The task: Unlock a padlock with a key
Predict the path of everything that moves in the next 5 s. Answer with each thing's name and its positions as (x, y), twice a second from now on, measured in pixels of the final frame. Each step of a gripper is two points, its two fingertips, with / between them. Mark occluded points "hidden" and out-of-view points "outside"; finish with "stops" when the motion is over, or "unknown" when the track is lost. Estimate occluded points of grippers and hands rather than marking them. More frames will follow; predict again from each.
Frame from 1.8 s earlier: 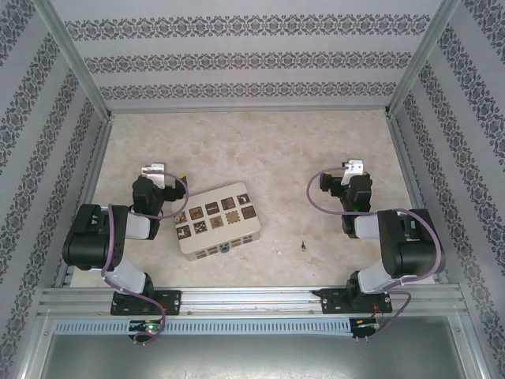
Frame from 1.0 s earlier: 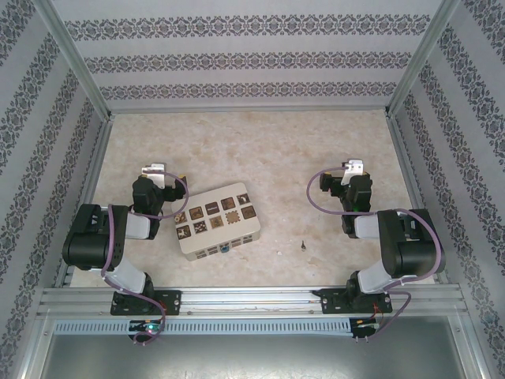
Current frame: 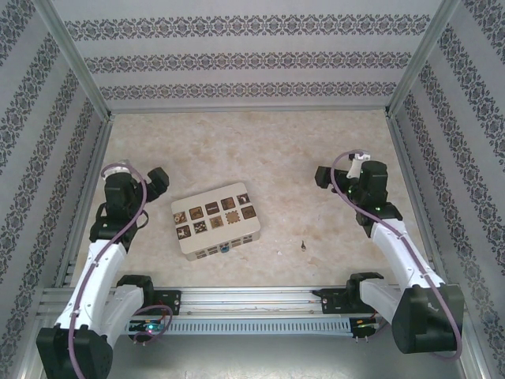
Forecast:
beige tin box with picture squares: (216, 221) (216, 221) (228, 217) (242, 211) (253, 201) (258, 194) stops
small blue padlock: (225, 248) (225, 248) (235, 244) (249, 238) (255, 228) (255, 221) (253, 219) stops
robot's left gripper: (137, 185)/(161, 171) (162, 223)/(180, 204) (185, 232)/(201, 213) (207, 221)/(224, 204) (221, 202)/(237, 186) (226, 181)/(244, 167) (227, 174)/(245, 160) (202, 167)/(220, 153) (191, 177)/(210, 164) stops
robot's right gripper: (320, 168)/(345, 171) (305, 183)/(327, 186) (303, 182)/(326, 185) (289, 190)/(311, 192) (274, 201)/(293, 205) (270, 207)/(290, 210) (274, 204)/(297, 205) (297, 210)/(318, 212) (301, 237)/(311, 239) (300, 244)/(307, 246) (303, 246)/(306, 247)

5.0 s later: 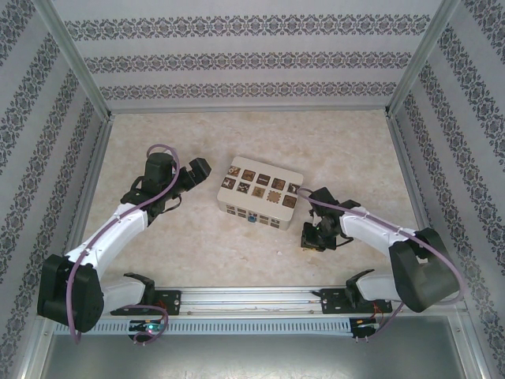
robot's left gripper: (188, 179)/(208, 166) (186, 178)/(205, 164) (197, 178)/(209, 159) (236, 177)/(242, 155) (257, 174)/(260, 152) (259, 169)/(260, 148) (257, 167)/(252, 145) (259, 163)/(252, 143) (255, 158)/(251, 147) (254, 157)/(252, 151) (253, 156)/(252, 153)
robot's right gripper: (303, 246)/(306, 247) (299, 240)/(299, 240) (295, 212)/(295, 212) (283, 179)/(283, 179) (264, 154)/(264, 154) (258, 150)/(258, 150) (255, 156)/(255, 156) stops

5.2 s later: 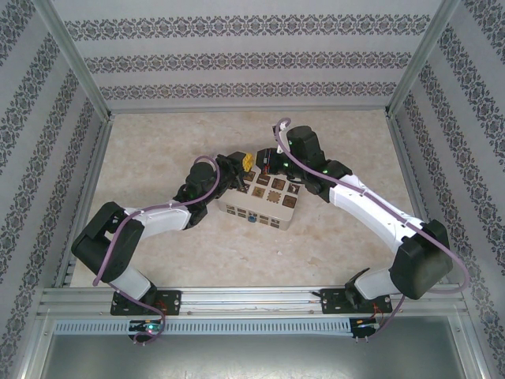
beige tin box with picture squares: (260, 193) (260, 193) (260, 193) (260, 193) (260, 193) (260, 193) (260, 193) (260, 193) (260, 192) (258, 188) (254, 182)
small blue padlock: (252, 218) (252, 218) (252, 218) (252, 218) (252, 218) (252, 218) (252, 218) (252, 218) (251, 217) (249, 213) (242, 205)
small silver key: hidden hidden hidden (250, 154) (250, 156) (250, 159) (250, 161) (257, 180) (260, 191) (258, 188) (253, 184)
robot's left gripper: (253, 156)/(252, 154) (249, 152)/(249, 152) (250, 134)/(250, 134) (255, 142)/(255, 142) (255, 142)/(255, 142) (254, 142)/(255, 142) (224, 145)/(235, 146) (210, 186)/(224, 187) (223, 212)/(235, 209) (232, 202)/(243, 198) (227, 191)/(239, 189)
robot's right gripper: (255, 156)/(255, 156) (262, 154)/(267, 154) (265, 155)/(270, 154) (253, 154)/(256, 154) (248, 154)/(249, 154) (249, 153)/(249, 153) (253, 162)/(253, 162) (260, 183)/(260, 183) (263, 192)/(263, 192) (259, 188)/(259, 188) (254, 183)/(254, 183)

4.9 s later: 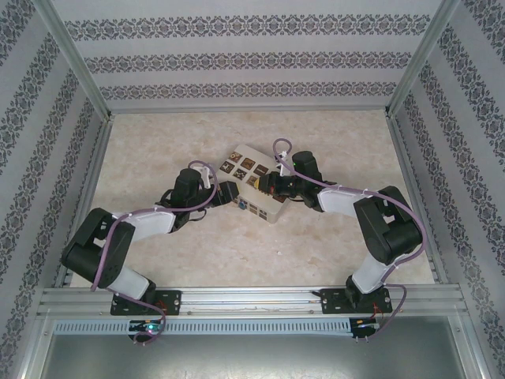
small silver key: (253, 184) (253, 184) (253, 184) (253, 183) (253, 183) (252, 182) (253, 181) (253, 181) (254, 180) (257, 177) (267, 194)
robot's left gripper: (228, 191)/(240, 188) (220, 199)/(233, 201) (229, 211)/(240, 214) (238, 207)/(248, 210) (237, 206)/(248, 209) (242, 205)/(251, 208) (244, 205)/(250, 207) (245, 205)/(251, 206) (247, 204)/(251, 205) (248, 203)/(251, 203) (250, 202)/(253, 201)
robot's right gripper: (254, 184)/(254, 184) (254, 183)/(254, 183) (254, 183)/(254, 183) (254, 183)/(254, 183) (254, 183)/(254, 183) (254, 182)/(254, 182) (254, 182)/(254, 182) (255, 181)/(255, 181) (255, 180)/(255, 180) (259, 175)/(259, 175) (272, 193)/(272, 193)

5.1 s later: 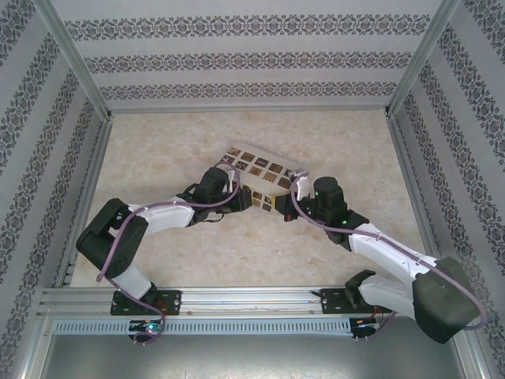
beige tin box with picture squares: (257, 178) (257, 175) (257, 174) (257, 173) (257, 173) (257, 172) (257, 171) (256, 170) (255, 169) stops
small silver key: (269, 198) (268, 212) (265, 205) (263, 202) (262, 200) (261, 198) (260, 196) (259, 195) stops
robot's left gripper: (251, 201)/(254, 201) (253, 198)/(256, 197) (254, 196)/(257, 195) (255, 196)/(258, 194) (255, 195)/(258, 194) (255, 195)/(258, 194) (255, 196)/(258, 194) (255, 195)/(258, 193) stops
robot's right gripper: (271, 198)/(271, 198) (269, 214)/(269, 214) (264, 209)/(264, 209) (262, 200)/(262, 200) (259, 198)/(259, 198) (261, 202)/(261, 202) (261, 200)/(261, 200) (260, 198)/(260, 198) stops

